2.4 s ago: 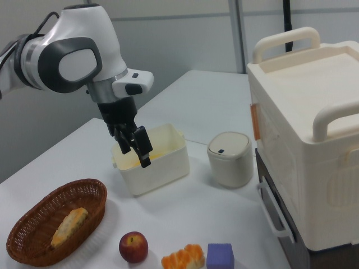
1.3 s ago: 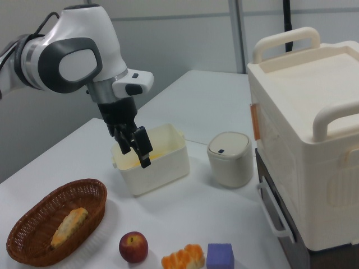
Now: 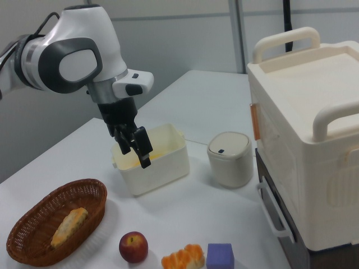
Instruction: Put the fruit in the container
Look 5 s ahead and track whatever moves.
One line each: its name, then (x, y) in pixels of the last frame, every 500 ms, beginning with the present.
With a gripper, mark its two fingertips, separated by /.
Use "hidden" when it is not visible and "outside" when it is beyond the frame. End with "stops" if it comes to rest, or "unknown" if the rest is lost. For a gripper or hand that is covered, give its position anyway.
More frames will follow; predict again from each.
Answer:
gripper: (147, 166)/(129, 154) (147, 166)/(129, 154) (147, 166)/(129, 154) (155, 169)/(133, 158) (150, 179)/(128, 169) (142, 197)/(120, 189) (141, 222)/(119, 213) (139, 236)/(117, 229) (138, 242)/(116, 235) (139, 244)/(117, 237) (139, 244)/(117, 238)

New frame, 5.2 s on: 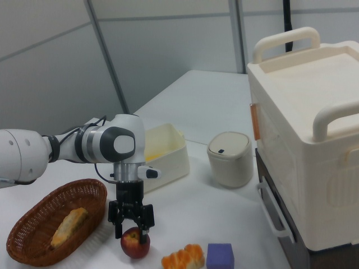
red apple: (135, 243) (135, 243) (135, 243) (136, 231) (137, 207) (137, 181) (137, 154) (139, 151) (146, 165) (148, 169) (148, 169)
gripper: (143, 244)/(120, 239) (143, 245)/(120, 241) (142, 250)/(119, 246) (141, 244)/(122, 241) (142, 198)/(124, 196) (139, 169)/(123, 168) (145, 160)/(128, 159) (144, 153)/(128, 152) (139, 155)/(120, 153) (135, 153)/(118, 149) (134, 162)/(114, 154)

